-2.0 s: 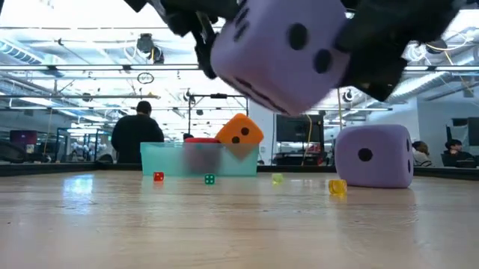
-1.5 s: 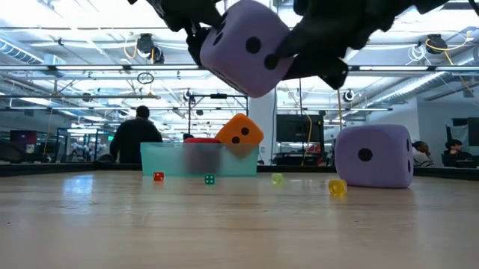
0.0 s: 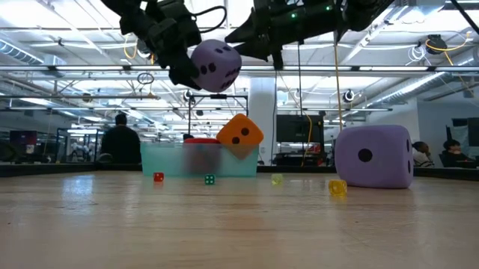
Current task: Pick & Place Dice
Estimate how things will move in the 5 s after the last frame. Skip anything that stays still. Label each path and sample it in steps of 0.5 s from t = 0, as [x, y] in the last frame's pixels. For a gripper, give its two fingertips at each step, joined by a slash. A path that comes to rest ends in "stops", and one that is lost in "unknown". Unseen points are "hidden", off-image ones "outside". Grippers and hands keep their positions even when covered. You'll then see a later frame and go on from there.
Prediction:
large purple foam die: [215, 66] [209, 73] [203, 81] [203, 81] [188, 93] [182, 111] [183, 121] [180, 124] [173, 126] [165, 129] [165, 129]
robot's left gripper: [203, 88]/[199, 76] [197, 90]/[193, 77] [189, 96]/[186, 85] [188, 96]/[185, 86] [176, 104]/[173, 93] [166, 123]/[164, 114] [165, 126]/[163, 117] [154, 133]/[154, 124] [148, 122]/[148, 114] [153, 96]/[153, 87] [175, 79]/[172, 66]
robot's right gripper: [225, 43]/[230, 53] [218, 58]/[224, 67] [215, 65]/[221, 74] [217, 66]/[223, 73] [197, 79]/[203, 86] [192, 90]/[199, 97] [189, 93]/[196, 100] [186, 93]/[193, 100] [185, 90]/[191, 96] [196, 71]/[201, 78] [213, 40]/[217, 49]

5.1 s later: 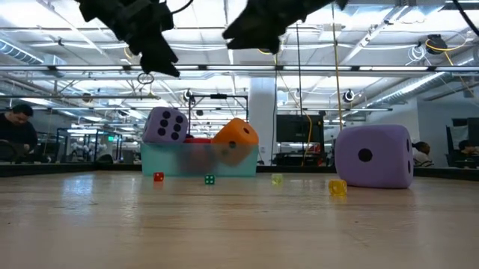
robot's left gripper: [180, 74]/[179, 60] [210, 51]/[209, 35] [257, 76]/[259, 59] [275, 103]/[281, 90] [291, 126]/[299, 115] [292, 126]/[299, 115] [305, 115]/[315, 100] [303, 119]/[311, 97] [303, 122]/[309, 103] [290, 168]/[298, 160] [311, 148]/[322, 136]
robot's right gripper: [227, 43]/[230, 52] [297, 42]/[299, 53] [366, 58]/[359, 71] [449, 116]/[440, 126] [435, 122]/[430, 129] [450, 163]/[444, 167] [436, 153]/[429, 159] [446, 155]/[434, 161] [427, 163]/[414, 161] [419, 156]/[407, 158] [421, 157]/[409, 159]

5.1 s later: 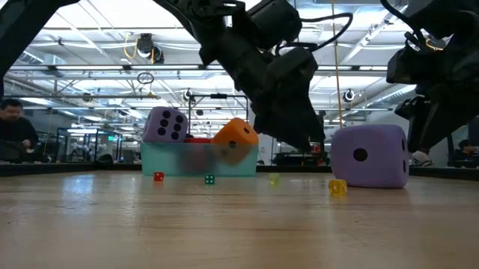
large purple foam die: [370, 156] [368, 154] [366, 152] [360, 153] [354, 154] [338, 122] [320, 82] [297, 49] [267, 41] [245, 48] [231, 62]
robot's left gripper: [311, 149]/[322, 138] [320, 170]/[334, 162] [330, 149]/[342, 143] [324, 148]/[332, 144] [326, 146]/[336, 143] [322, 131]/[330, 125] [305, 93]/[311, 83] [281, 49]/[283, 35] [255, 44]/[255, 32] [233, 53]/[232, 44] [223, 65]/[221, 57]
robot's right gripper: [421, 157]/[409, 160] [419, 169]/[405, 172] [416, 186]/[405, 187] [396, 182]/[389, 183] [382, 174]/[376, 177] [369, 157]/[365, 162] [347, 113]/[344, 121] [312, 61]/[312, 72] [279, 52]/[282, 60] [250, 60]/[255, 66] [242, 63]/[248, 69]

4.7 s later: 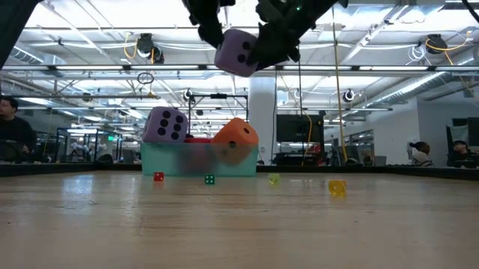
large purple foam die: [238, 53] [226, 69] [212, 93] [220, 104] [104, 141] [47, 151] [13, 152] [0, 152] stops
robot's left gripper: [227, 59]/[227, 51] [219, 71]/[217, 64] [202, 107]/[199, 100] [199, 107]/[198, 101] [196, 108]/[194, 101] [188, 74]/[187, 65] [122, 43]/[118, 25] [52, 27]/outside outside outside outside
robot's right gripper: [246, 61]/[251, 66] [232, 70]/[238, 76] [223, 98]/[229, 103] [203, 58]/[208, 65] [203, 61]/[209, 69] [213, 33]/[218, 42] outside/[229, 6] outside outside outside outside

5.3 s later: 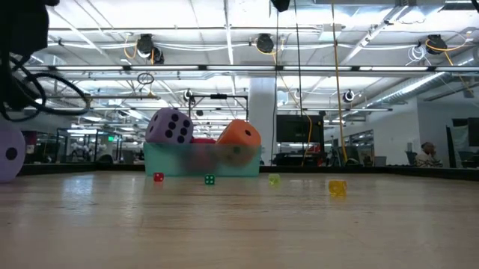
large purple foam die: [0, 152] [73, 153] [134, 154] [165, 154] [165, 154] [165, 154] [165, 154] [168, 154] [192, 154] [217, 154] [229, 153]
small red die: [159, 176] [159, 176] [173, 176] hidden hidden hidden hidden hidden hidden hidden [185, 176]
robot's left gripper: outside [14, 167]/[18, 173] [103, 157]/[112, 154] [133, 118]/[144, 102] [92, 127]/[90, 122] [120, 132]/[116, 129] [123, 147]/[104, 143] [139, 163]/[118, 160] [183, 149]/[169, 139] [190, 143]/[175, 132] [198, 137]/[186, 123]
robot's right gripper: outside outside outside outside outside outside outside outside outside [292, 22]/[291, 50] [287, 98]/[288, 117]

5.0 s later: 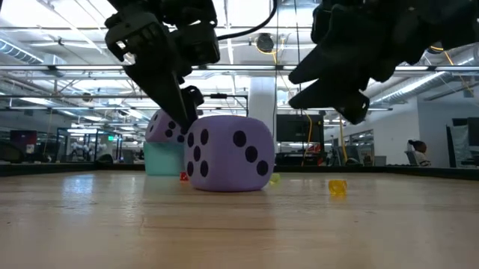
large purple foam die: [229, 153] [229, 153] [229, 153] [229, 153] [225, 152] [232, 153] [234, 153] [241, 148] [245, 142] [236, 129] [223, 105]
robot's left gripper: [198, 137]/[186, 123] [189, 141]/[174, 127] [183, 145]/[169, 133] [182, 145]/[169, 134] [199, 150]/[189, 140] [201, 182]/[192, 174] [198, 182]/[189, 174] [208, 177]/[202, 167] [223, 150]/[219, 139] [210, 153]/[204, 138] [210, 112]/[205, 93]
robot's right gripper: [287, 98]/[288, 117] [275, 129]/[276, 146] [281, 143]/[280, 158] [283, 168]/[284, 177] [258, 137]/[260, 147] [264, 148]/[267, 157] [277, 164]/[279, 172] [272, 160]/[274, 167] [271, 158]/[273, 165] [256, 139]/[259, 149] [245, 118]/[248, 129]

